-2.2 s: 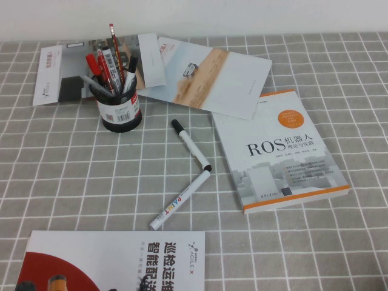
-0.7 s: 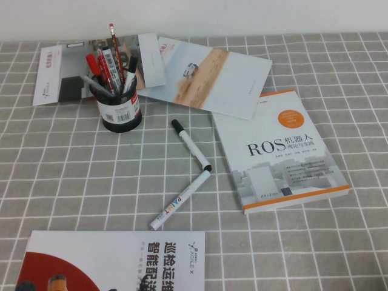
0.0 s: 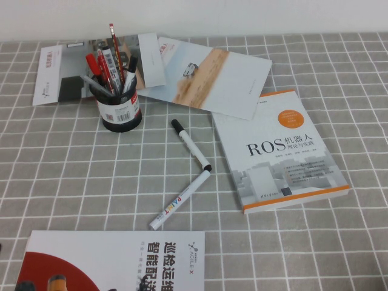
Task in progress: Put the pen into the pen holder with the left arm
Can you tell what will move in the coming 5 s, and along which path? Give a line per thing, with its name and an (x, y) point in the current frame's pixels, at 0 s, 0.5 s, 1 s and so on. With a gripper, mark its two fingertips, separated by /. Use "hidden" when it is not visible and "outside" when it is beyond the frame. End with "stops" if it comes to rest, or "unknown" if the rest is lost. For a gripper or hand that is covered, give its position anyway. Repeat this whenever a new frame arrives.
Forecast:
white paint marker: (180, 200) (180, 200) (180, 200) (180, 200) (180, 200) (180, 200) (180, 200) (180, 195) (182, 185) (166, 130) (128, 76)
black robot gripper: outside outside (134, 195)/(106, 203) (186, 182)/(162, 190) (204, 181)/(182, 187) (210, 186)/(193, 190) (210, 193)/(191, 197) (212, 188)/(192, 191) (218, 178)/(198, 181) (197, 130)/(181, 116) (150, 90)/(139, 75)

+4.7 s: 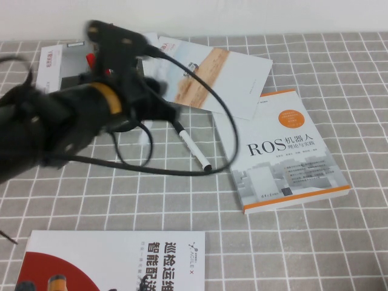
white paint marker: (149, 109) (115, 53) (115, 53) (119, 73) (121, 86) stops
black robot gripper: (176, 114)/(164, 91) (133, 74)/(122, 65) (132, 70)/(121, 63) (134, 73)/(119, 63) (122, 72)/(102, 57) outside outside outside outside outside outside

